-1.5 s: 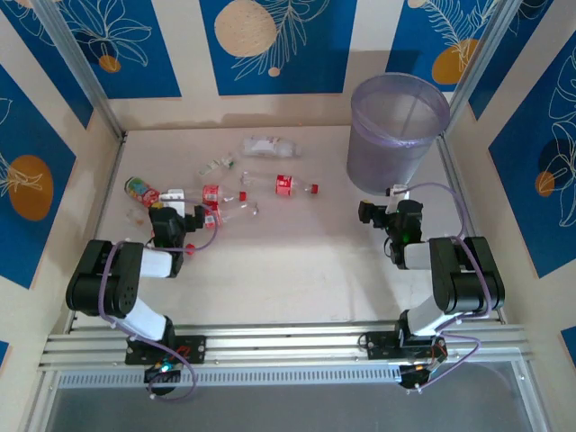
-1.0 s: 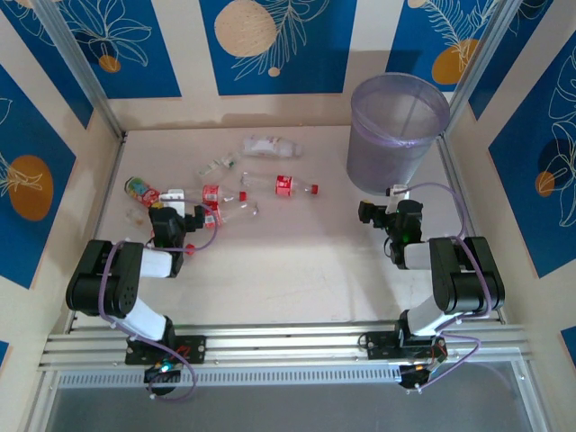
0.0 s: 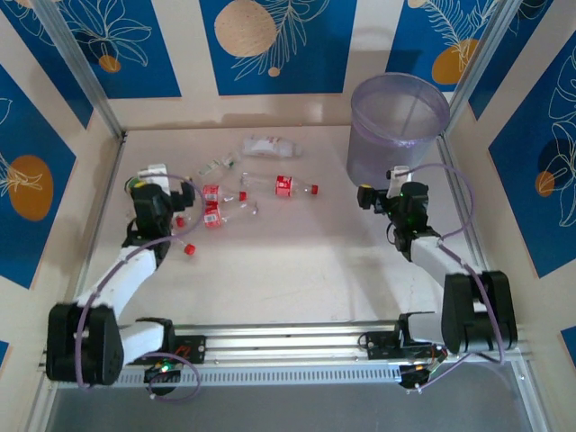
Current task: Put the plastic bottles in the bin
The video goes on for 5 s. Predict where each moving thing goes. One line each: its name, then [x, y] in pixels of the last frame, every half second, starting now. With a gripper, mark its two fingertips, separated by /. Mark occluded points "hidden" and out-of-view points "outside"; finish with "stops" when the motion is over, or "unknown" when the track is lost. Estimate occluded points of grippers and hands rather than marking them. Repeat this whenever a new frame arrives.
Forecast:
clear bottle with red label and red cap: [158, 230] [158, 230] [158, 230] [158, 230] [156, 229] [200, 205] [255, 189] [269, 179] [281, 166] [323, 125] [392, 76]
robot's left gripper: [148, 185]/[183, 180] [138, 221]/[165, 201] [142, 241]/[156, 218] [148, 242]/[158, 222] [145, 238]/[152, 221] [198, 206]/[208, 194] [255, 188]/[262, 178] [265, 182]/[271, 172] [261, 186]/[272, 168] [214, 193]/[230, 174] [211, 203]/[228, 185]
robot's right gripper: [365, 187]/[396, 186] [339, 205]/[369, 201] [329, 211]/[356, 206] [328, 213]/[354, 208] [329, 207]/[354, 202] [303, 201]/[323, 196] [270, 210]/[285, 210] [261, 203]/[272, 205] [264, 202]/[274, 203] [308, 148]/[324, 146] [389, 87]/[409, 87]

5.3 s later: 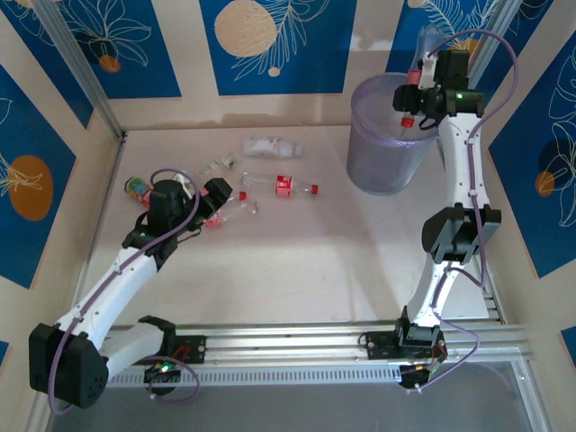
clear bottle with red label and red cap: [419, 77] [404, 101] [396, 125] [389, 149] stops
bottle with red-green label and white cap: [149, 197] [149, 197] [149, 197] [149, 197] [149, 197] [150, 198] [150, 198] [148, 195] [166, 188] [219, 183] [260, 186]
robot's left gripper: [210, 205]/[227, 187] [209, 207]/[227, 189] [207, 212]/[225, 193] [191, 216]/[212, 197] [147, 210]/[170, 189] [138, 205]/[158, 184] [137, 202]/[155, 183] [139, 202]/[151, 188] [130, 180]/[141, 167] [221, 185]/[228, 176] [258, 182]/[263, 174]
robot's right gripper: [400, 100]/[419, 101] [391, 129]/[408, 130] [386, 126]/[411, 128] [392, 101]/[420, 102] [380, 103]/[409, 101] [350, 159]/[377, 152] [353, 184]/[379, 179] [353, 187]/[379, 183] [331, 183]/[355, 177] [282, 193]/[301, 187] [271, 199]/[286, 198]

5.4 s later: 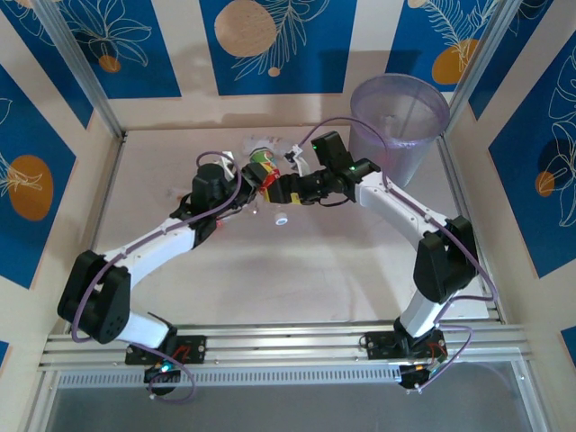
bottle with red-green label and white cap: [270, 183] [275, 180] [294, 160] [355, 103] [404, 82] [406, 100] [392, 123] [382, 149] stops
robot's left gripper: [264, 178]/[268, 170] [265, 178]/[271, 165] [252, 186]/[265, 167] [212, 203]/[233, 185] [206, 213]/[230, 197] [203, 212]/[230, 198] [197, 214]/[224, 200] [198, 204]/[227, 196] [215, 193]/[240, 206] [220, 203]/[240, 217] [223, 209]/[239, 219]
robot's right gripper: [266, 199]/[281, 200] [268, 198]/[279, 199] [288, 187]/[299, 189] [331, 124]/[348, 121] [404, 99]/[424, 99] [396, 120]/[414, 120] [385, 129]/[409, 130] [385, 116]/[414, 117] [389, 126]/[419, 128] [383, 141]/[411, 145] [375, 149]/[402, 153]

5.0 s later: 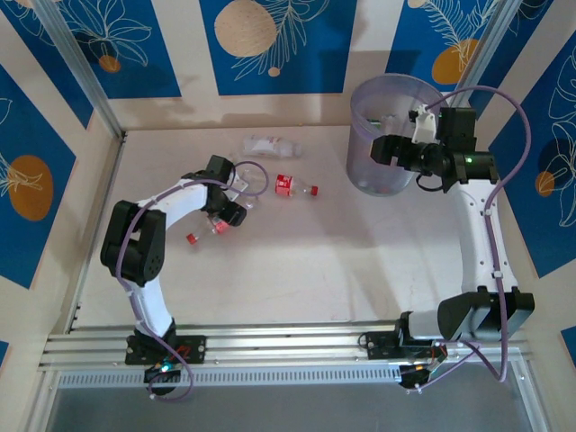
clear bottle with red label and red cap: [225, 219] [226, 217] [231, 206] [241, 196] [248, 192] [252, 191] [253, 191] [254, 190] [286, 142] [337, 113] [391, 92]
robot's left gripper: [223, 209]/[239, 219] [223, 205]/[240, 211] [224, 197]/[240, 194] [236, 196]/[245, 186] [242, 195]/[249, 185] [248, 190]/[253, 179] [249, 192]/[254, 179] [242, 197]/[253, 177] [217, 211]/[233, 190] [208, 224]/[225, 202] [208, 224]/[225, 202]
robot's right gripper: [375, 149]/[402, 153] [367, 159]/[392, 162] [310, 193]/[328, 188] [260, 224]/[275, 218] [254, 215]/[271, 210] [250, 210]/[264, 207] [253, 209]/[264, 207] [253, 208]/[264, 205] [281, 168]/[295, 164] [375, 95]/[392, 94] [394, 103]/[410, 104]

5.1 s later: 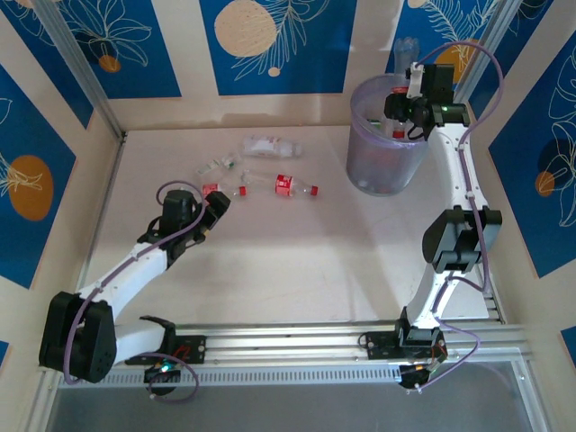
clear bottle with red label and red cap: [402, 87] [399, 102] [395, 129] [393, 145] stops
clear bottle with red label and red cap: [205, 193] [205, 193] [205, 193] [205, 193] [205, 193] [205, 194] [205, 196] [202, 204] [202, 212] [223, 216] [247, 213]
robot's left gripper: [208, 223]/[224, 201] [205, 225]/[221, 202] [203, 225]/[219, 202] [200, 227]/[216, 204] [188, 209]/[205, 182] [183, 216]/[192, 189] [187, 212]/[192, 189] [188, 215]/[190, 199] [183, 223]/[185, 208] [211, 213]/[219, 202] [240, 203]/[249, 195]
robot's right gripper: [393, 106]/[409, 106] [391, 123]/[407, 124] [385, 124]/[410, 126] [387, 118]/[415, 119] [383, 108]/[419, 106] [367, 157]/[402, 153] [365, 174]/[400, 171] [365, 178]/[400, 175] [357, 190]/[391, 185] [293, 211]/[320, 198] [256, 230]/[277, 222]

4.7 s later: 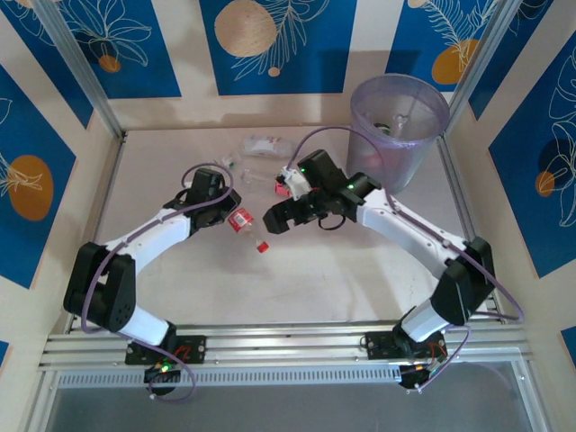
clear bottle with red label and red cap: [236, 216] [251, 214] [258, 214] [270, 198] [307, 150] [354, 115] [404, 83] [406, 97] [399, 113] [395, 128] [393, 132]
robot's left gripper: [226, 209]/[235, 200] [248, 203]/[256, 195] [253, 202]/[261, 194] [246, 207]/[265, 188] [231, 210]/[251, 192] [230, 219]/[249, 201] [230, 219]/[249, 201] [230, 222]/[249, 204] [230, 225]/[249, 206] [228, 225]/[248, 206] [229, 217]/[249, 198]
robot's right gripper: [269, 223]/[293, 212] [256, 228]/[278, 221] [257, 226]/[271, 223] [262, 221]/[275, 219] [295, 178]/[309, 175] [365, 94]/[383, 91] [405, 89]/[423, 89] [396, 114]/[412, 114] [390, 125]/[407, 126] [385, 124]/[412, 126] [391, 112]/[420, 113]

